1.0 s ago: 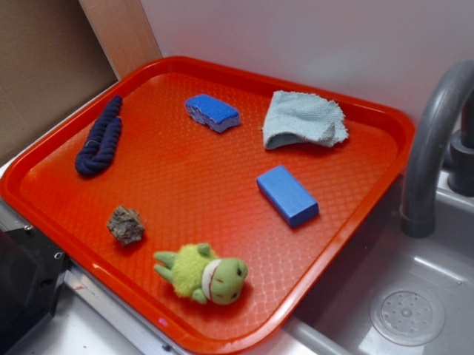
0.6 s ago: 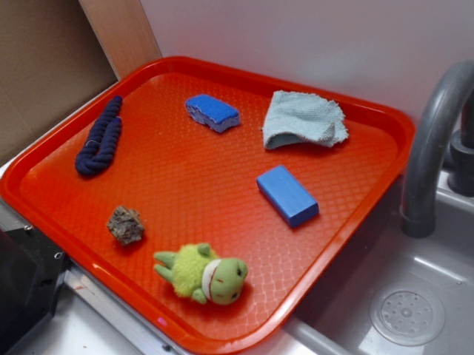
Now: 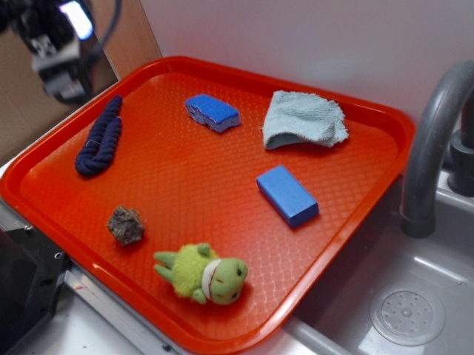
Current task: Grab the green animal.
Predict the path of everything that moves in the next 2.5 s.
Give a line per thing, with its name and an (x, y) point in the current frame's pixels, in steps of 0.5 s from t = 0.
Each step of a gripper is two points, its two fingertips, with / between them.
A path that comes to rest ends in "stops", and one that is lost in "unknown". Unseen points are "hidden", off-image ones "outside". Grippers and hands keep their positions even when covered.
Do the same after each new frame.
green plush animal: (203, 274) (203, 274) (203, 274) (202, 270) (196, 249) (189, 228)
robot's right gripper: (88, 25)/(88, 70) (177, 142)/(134, 208) (205, 219)/(157, 277) (239, 245)/(197, 306) (226, 252)/(204, 292) (218, 237)/(212, 265)

